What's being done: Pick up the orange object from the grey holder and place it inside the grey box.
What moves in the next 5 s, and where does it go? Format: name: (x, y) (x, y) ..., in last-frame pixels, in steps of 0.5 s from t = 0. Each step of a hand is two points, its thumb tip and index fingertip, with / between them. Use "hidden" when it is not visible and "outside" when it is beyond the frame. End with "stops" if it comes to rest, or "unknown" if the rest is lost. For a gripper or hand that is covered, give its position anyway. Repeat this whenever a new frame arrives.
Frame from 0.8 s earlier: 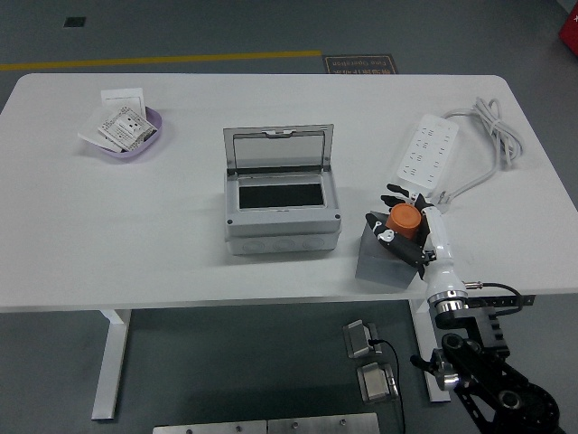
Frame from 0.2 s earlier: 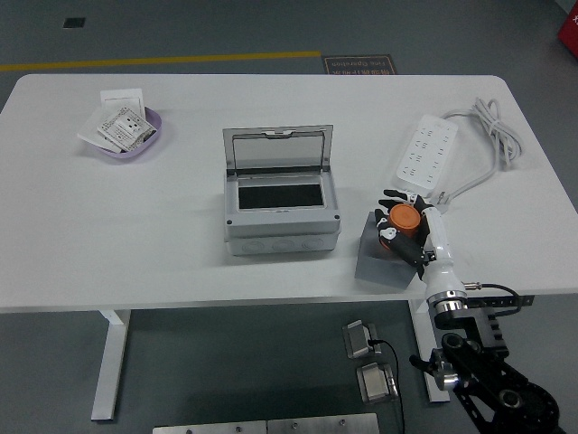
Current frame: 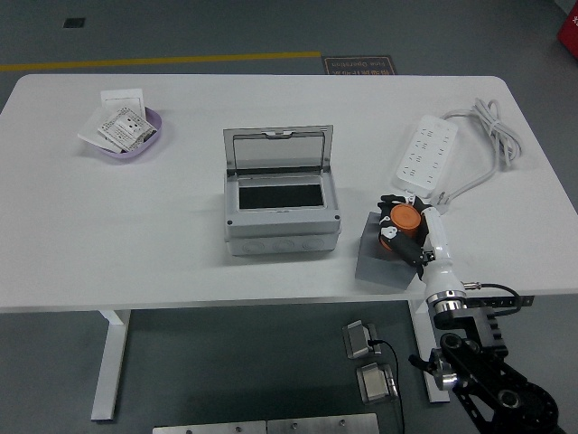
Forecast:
orange cylinder: (400, 227) (401, 228) (405, 219) (391, 191) (338, 166) (303, 174) (286, 177) (293, 175) (293, 176) (295, 180) (296, 185)
grey block holder: (388, 250) (390, 252) (394, 256) stops
white and black robot hand: (383, 216)/(381, 197) (382, 217)/(380, 200) (385, 207)/(383, 188) (365, 181)/(361, 164) (310, 167)/(303, 151) (275, 180)/(268, 161) (262, 186)/(254, 165) (273, 185)/(263, 164) (271, 183)/(260, 162) (265, 182)/(258, 158) (257, 186)/(258, 159)
human hand on the left: outside (57, 63)/(54, 71) (107, 67)/(100, 74) outside outside outside (186, 49)/(189, 56) (191, 43)/(195, 50) (197, 37)/(201, 44) outside (135, 19)/(138, 27)
human hand on the right: outside outside (280, 46)/(284, 51) (277, 90)/(277, 101) (267, 132)/(273, 160) (268, 131)/(272, 153) (269, 130)/(272, 149) (269, 130)/(273, 149) (270, 130)/(274, 150) (267, 128)/(272, 153) (256, 126)/(268, 156)

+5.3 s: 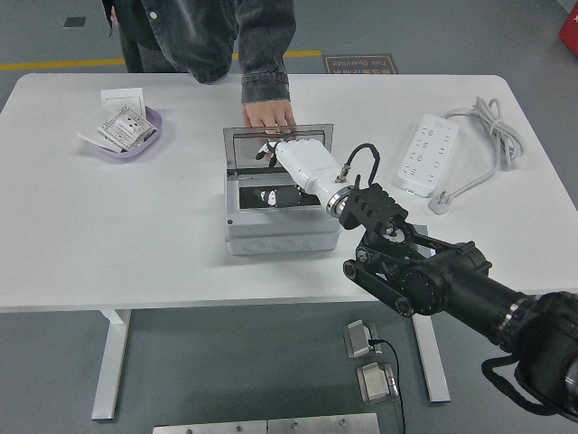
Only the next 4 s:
transparent hinged box lid: (278, 149) (278, 149) (278, 149) (278, 149) (278, 149) (278, 150) (278, 154) (278, 159) (278, 164)
white and black robot hand: (255, 191)/(256, 157) (247, 188)/(252, 154) (241, 157)/(249, 118) (240, 122)/(249, 85) (265, 126)/(278, 97) (263, 137)/(275, 107) (250, 145)/(260, 113) (238, 155)/(245, 121) (243, 164)/(247, 131)
human hand on the right: (247, 128)/(265, 154) (178, 120)/(210, 109) outside outside outside outside outside outside outside

